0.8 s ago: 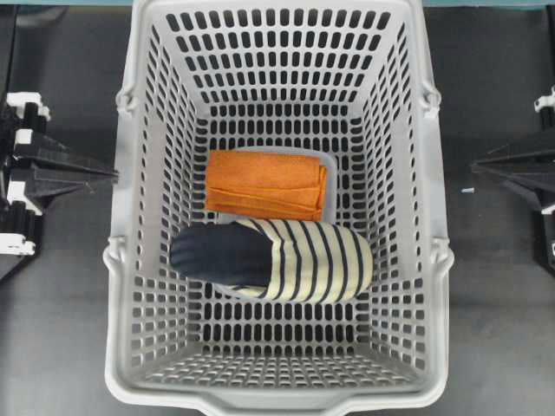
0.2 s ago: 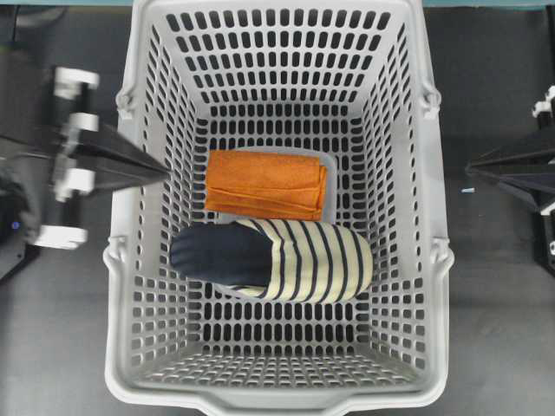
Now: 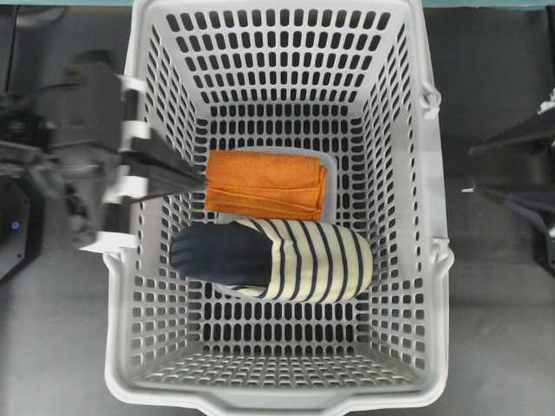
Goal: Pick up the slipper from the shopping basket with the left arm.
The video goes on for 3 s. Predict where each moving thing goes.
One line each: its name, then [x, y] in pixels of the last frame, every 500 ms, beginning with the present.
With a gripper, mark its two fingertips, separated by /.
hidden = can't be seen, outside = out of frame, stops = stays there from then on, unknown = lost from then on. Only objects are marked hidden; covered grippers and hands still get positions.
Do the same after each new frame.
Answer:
striped slipper: [271, 260] [271, 260] [271, 260] [271, 260] [271, 259] [271, 251] [270, 244]
left gripper: [206, 181]/[206, 186] [224, 173]/[217, 241] [241, 187]/[235, 259] [258, 201]/[253, 276] [273, 212]/[268, 288] [275, 208]/[271, 277] [277, 204]/[273, 265]
right gripper: [470, 151]/[473, 184] [484, 136]/[492, 198] [483, 139]/[490, 199] [482, 143]/[489, 201] stops

